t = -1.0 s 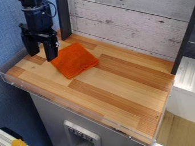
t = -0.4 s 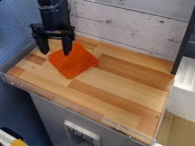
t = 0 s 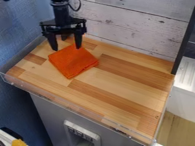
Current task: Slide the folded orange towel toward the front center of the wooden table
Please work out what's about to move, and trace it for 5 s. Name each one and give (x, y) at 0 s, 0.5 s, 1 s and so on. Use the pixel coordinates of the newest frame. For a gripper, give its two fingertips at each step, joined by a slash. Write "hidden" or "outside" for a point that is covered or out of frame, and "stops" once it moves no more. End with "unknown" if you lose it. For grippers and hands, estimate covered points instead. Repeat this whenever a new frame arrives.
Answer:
folded orange towel: (73, 60) (73, 60) (73, 60) (73, 60) (74, 60) (75, 61) (80, 63) (89, 69) (95, 73) (97, 75) (97, 75)
black robot gripper: (55, 50)/(78, 48) (66, 53)/(82, 51) (77, 55)/(85, 54) (84, 59)/(88, 58) (84, 62)/(87, 61) (82, 64)/(86, 63) (84, 69)/(88, 68) (91, 75)/(95, 76) (97, 80)/(101, 81) (90, 72)/(101, 77) (64, 55)/(83, 62)

